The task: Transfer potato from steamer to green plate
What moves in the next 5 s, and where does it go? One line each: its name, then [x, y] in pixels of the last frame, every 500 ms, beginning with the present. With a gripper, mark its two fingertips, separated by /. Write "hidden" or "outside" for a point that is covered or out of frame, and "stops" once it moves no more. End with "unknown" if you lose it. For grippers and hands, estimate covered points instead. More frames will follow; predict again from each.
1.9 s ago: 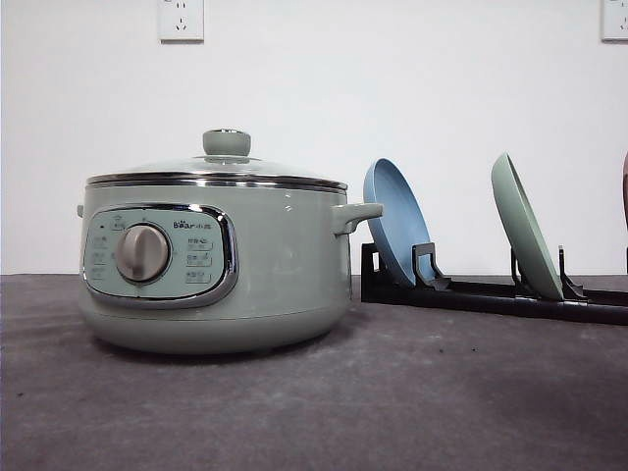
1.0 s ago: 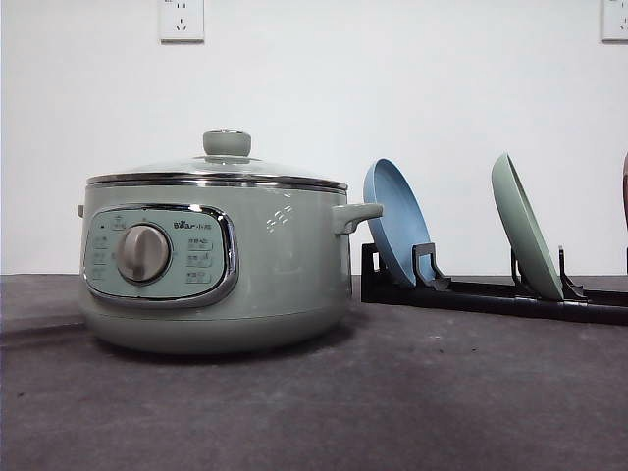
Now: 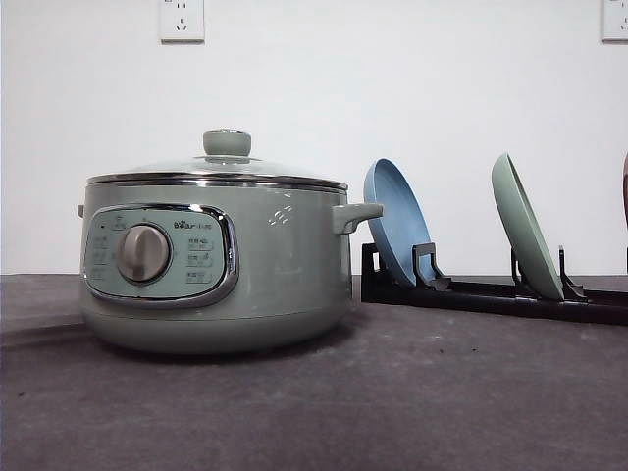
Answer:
green plate: [527, 227] [527, 227] [527, 227] [527, 227] [527, 227] [527, 227] [508, 172] [535, 74] [549, 127] [559, 219] [564, 304]
robot's right gripper: outside outside [490, 30]/[542, 70] [469, 118]/[517, 140] [487, 138]/[513, 153] [488, 165]/[489, 166] [477, 116]/[478, 116] outside outside [537, 118]/[538, 118] [495, 271]/[496, 271]

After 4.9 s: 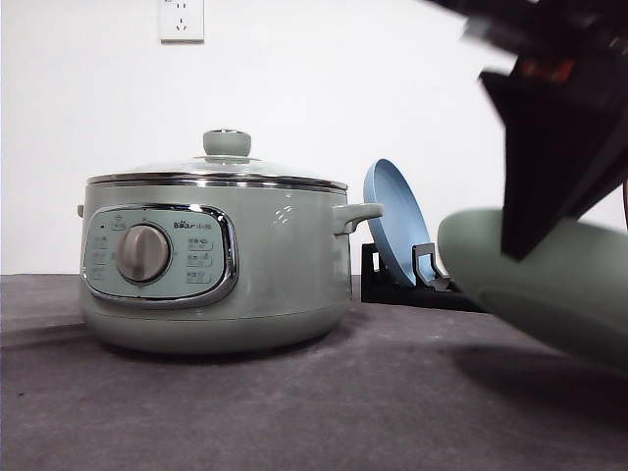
green plate: [567, 292] [549, 351] [547, 377] [549, 389] stops
robot's left gripper: outside outside outside outside outside [78, 4]/outside [151, 22]/outside [217, 104]/[267, 81] [244, 142]/[293, 123] [247, 163]/[286, 153] [265, 158]/[265, 158]
robot's right gripper: [505, 247]/[505, 247] [459, 363]/[459, 363] [399, 394]/[465, 378] [351, 107]/[437, 151] outside outside stops

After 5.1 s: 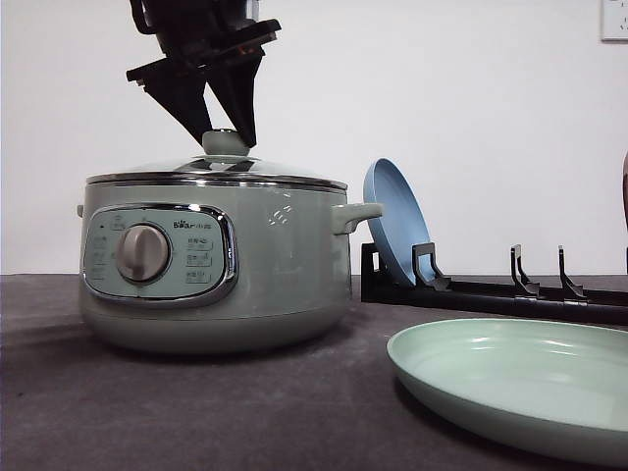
glass steamer lid: [218, 168] [217, 134] [216, 104] [136, 114] [59, 121] [51, 121] [43, 121] stops
robot's left gripper: [265, 157]/[265, 157] [262, 115]/[262, 115] [258, 80]/[258, 80] [176, 99]/[176, 99] [92, 108]/[92, 108] [82, 108]/[82, 108] stops
robot's right gripper: outside outside outside outside outside outside [251, 43]/[315, 91] [169, 177]/[232, 195] [169, 222]/[229, 230] [181, 259]/[213, 261] [195, 241]/[211, 244]

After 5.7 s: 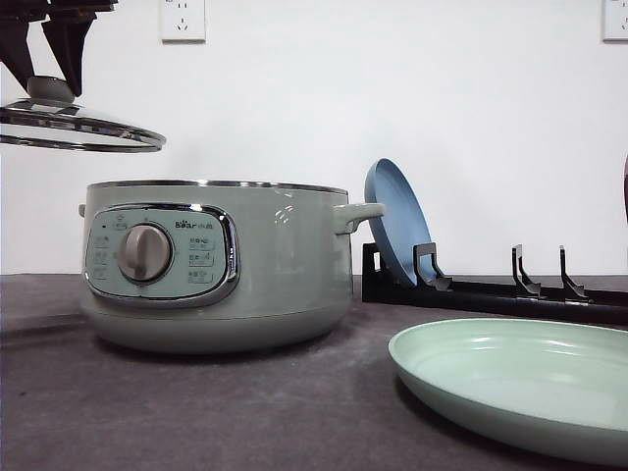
glass steamer lid: [43, 121] [43, 121] [43, 121] [43, 121] [42, 121] [41, 122] [42, 122] [60, 122] [120, 117] [189, 110] [212, 130]
orange-brown potato: hidden hidden [558, 230] [560, 263] [562, 317] [563, 350] stops
robot's left gripper: [82, 108]/[82, 108] [82, 109]/[82, 109] [82, 109]/[82, 109] [81, 109]/[81, 109] [80, 109]/[80, 109] [80, 109]/[80, 109] [80, 109]/[80, 109] [97, 109]/[97, 109] [172, 101]/[172, 101] [248, 85]/[248, 85] [260, 109]/[260, 109]
robot's right gripper: outside outside [552, 133]/[572, 139] [525, 314]/[548, 316] [527, 365]/[551, 366] [489, 238]/[570, 250] outside outside stops

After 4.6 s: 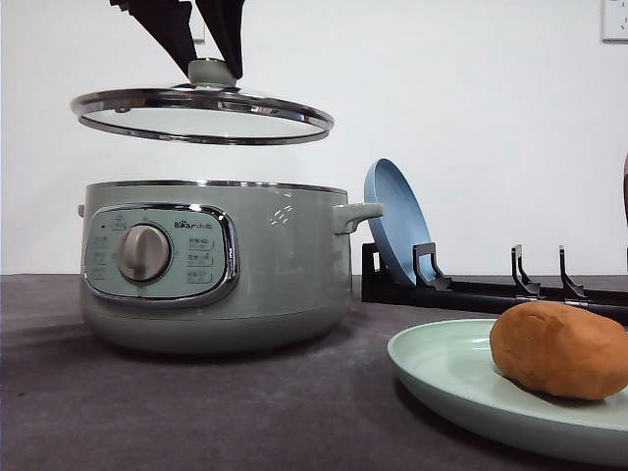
glass steamer lid: [203, 109] [214, 133] [216, 148] [213, 161] [216, 165] [217, 165] stops
robot's left gripper: [248, 86]/[248, 86] [264, 113]/[264, 113] [265, 126]/[265, 126] [263, 152]/[263, 152] [265, 155]/[265, 155] [266, 155]/[266, 155] [266, 155]/[266, 155] [268, 155]/[268, 155] [268, 155]/[268, 155] [267, 153]/[267, 153] [265, 147]/[265, 147]

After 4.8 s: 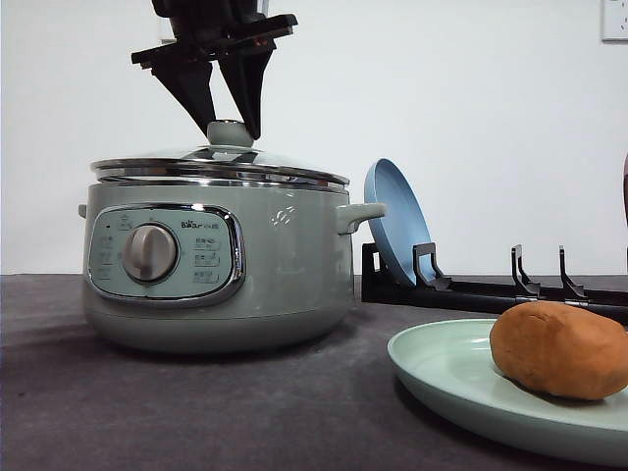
robot's left gripper: [267, 147]/[267, 147] [261, 151]/[261, 151] [269, 155]/[269, 155] [265, 157]/[265, 157] [269, 155]/[269, 155] [267, 158]/[268, 157] [232, 133]/[290, 112] outside outside outside outside

